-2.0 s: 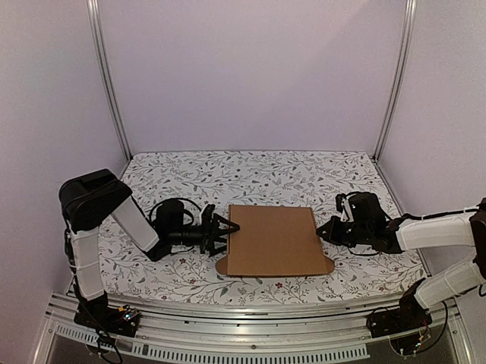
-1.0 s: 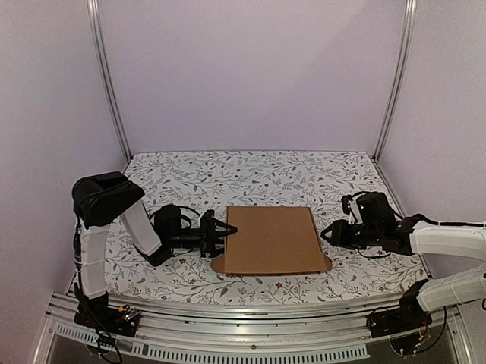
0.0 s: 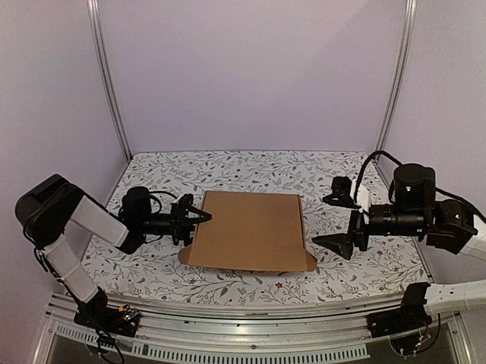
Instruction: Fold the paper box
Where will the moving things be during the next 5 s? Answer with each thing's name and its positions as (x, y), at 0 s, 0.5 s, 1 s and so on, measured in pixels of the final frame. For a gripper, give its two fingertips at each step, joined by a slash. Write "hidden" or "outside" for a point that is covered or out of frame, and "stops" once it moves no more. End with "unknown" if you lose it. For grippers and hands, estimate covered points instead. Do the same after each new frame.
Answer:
brown cardboard box: (249, 233) (234, 238) (230, 239) (230, 238) (232, 245) (232, 247) (233, 247) (240, 236) (249, 206) (247, 222) (238, 233)
robot's left gripper: (210, 232)/(210, 218) (195, 229)/(193, 215) (192, 230)/(189, 216) (191, 223)/(187, 209) (193, 226)/(186, 213) (193, 227)/(187, 215) (192, 227)/(186, 214) (179, 213)/(182, 201) (158, 189)/(168, 187) (164, 191)/(175, 187) (170, 195)/(192, 195)
robot's right gripper: (313, 240)/(323, 201) (323, 264)/(322, 219) (302, 256)/(298, 226) (294, 255)/(289, 228) (291, 255)/(286, 228) (289, 254)/(285, 237) (289, 255)/(285, 239) (295, 255)/(296, 233) (299, 239)/(305, 212) (287, 252)/(292, 231) (276, 262)/(279, 242)

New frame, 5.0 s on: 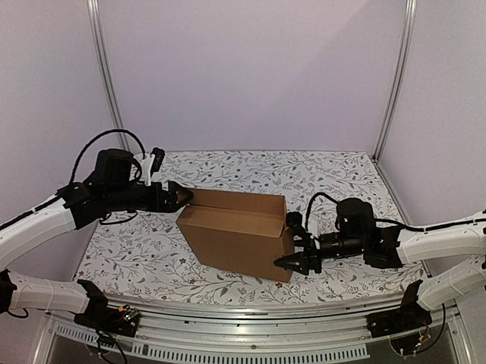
brown cardboard box: (238, 234) (238, 234) (238, 234) (238, 234) (238, 234) (239, 235) (239, 236) (239, 236) (240, 236) (244, 237) (247, 237)
robot's left gripper: (170, 195)/(192, 196) (173, 202)/(188, 204) (171, 204)/(179, 205) (177, 206)/(178, 206) (181, 209)/(181, 209) (183, 211)/(183, 211) (182, 211)/(182, 211) (184, 213)/(184, 213) (184, 216)/(184, 216) (189, 216)/(189, 216) (192, 217)/(192, 217)
robot's right gripper: (276, 262)/(279, 242) (276, 262)/(279, 243) (276, 262)/(279, 242) (276, 262)/(279, 242) (276, 262)/(279, 243) (276, 263)/(280, 244) (277, 263)/(280, 244) (277, 263)/(281, 245) (277, 261)/(284, 239) (279, 253)/(291, 225) (296, 244)/(308, 217)

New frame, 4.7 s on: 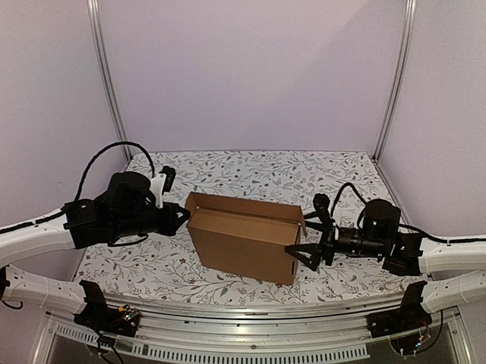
brown cardboard box: (245, 237) (249, 236) (253, 235) stops
robot's left gripper: (190, 217)/(190, 217) (194, 217)/(194, 217) (198, 218)/(198, 218) (198, 218)/(198, 218) (199, 218)/(199, 218) (199, 218)/(199, 218) (199, 219)/(199, 219) (199, 219)/(199, 219) (200, 220)/(200, 220) stops
robot's right gripper: (286, 248)/(298, 220) (307, 221)/(324, 203) (314, 215)/(328, 209) (311, 222)/(320, 218) (310, 220)/(311, 220) (310, 219)/(311, 219) (307, 217)/(307, 217) (306, 218)/(306, 218) (307, 219)/(308, 219) (307, 220)/(308, 220) (306, 227)/(306, 227)

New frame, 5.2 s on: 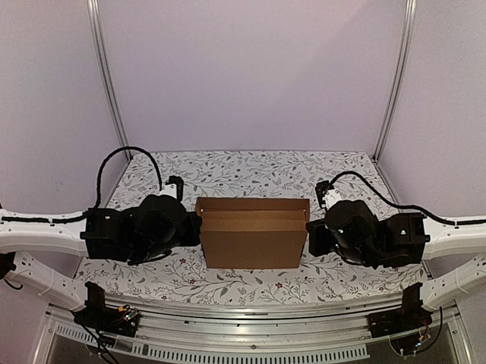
brown cardboard box: (253, 233) (253, 234) (253, 234) (253, 234) (253, 234) (253, 236) (253, 237) (249, 237) (245, 237) stops
robot's left gripper: (201, 226)/(201, 226) (201, 230)/(201, 230) (201, 230)/(201, 230) (202, 229)/(202, 229) (202, 229)/(202, 229) (202, 228)/(202, 228) (201, 228)/(203, 228) (197, 231)/(210, 231) (179, 246)/(194, 249) (161, 238)/(174, 240) (187, 227)/(203, 230)
robot's right gripper: (306, 228)/(306, 228) (304, 230)/(308, 229) (302, 226)/(319, 219) (287, 182)/(296, 178) (264, 195)/(264, 195) (263, 207)/(263, 207) (262, 209)/(263, 209) (261, 213)/(261, 213) (258, 217)/(258, 217) stops

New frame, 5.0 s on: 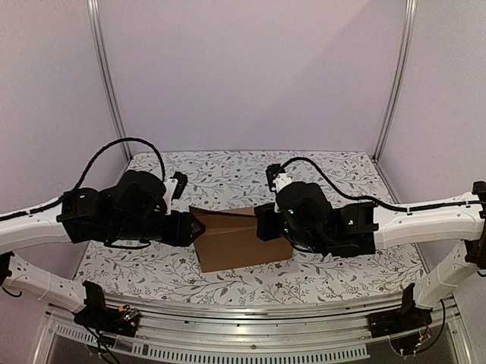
robot's left gripper: (187, 226)/(204, 229) (187, 225)/(197, 226) (193, 225)/(194, 225) (190, 224)/(191, 224) (184, 226)/(184, 226) (180, 226)/(185, 227) (167, 215)/(183, 220) (179, 191)/(184, 192) (194, 205)/(195, 205) (177, 240)/(177, 240) (173, 200)/(174, 200)

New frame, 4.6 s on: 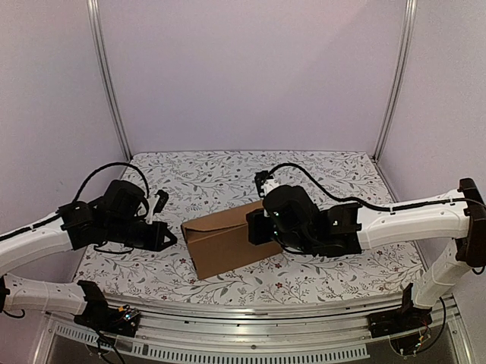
robot's left gripper: (176, 241)/(176, 241) (183, 200)/(183, 200) (192, 229)/(192, 229) (195, 212)/(195, 212) (203, 237)/(203, 237) (199, 234)/(199, 234) (200, 234)/(200, 234) (202, 233)/(202, 233) (202, 233)/(202, 233) (198, 229)/(198, 229) (189, 224)/(189, 224)
robot's right gripper: (249, 219)/(250, 219) (249, 220)/(249, 219) (248, 219)/(248, 219) (247, 219)/(248, 219) (247, 217)/(248, 217) (249, 214)/(249, 214) (279, 187)/(279, 187) (279, 180)/(279, 180) (278, 196)/(278, 196) (274, 195)/(274, 195) (263, 201)/(263, 201)

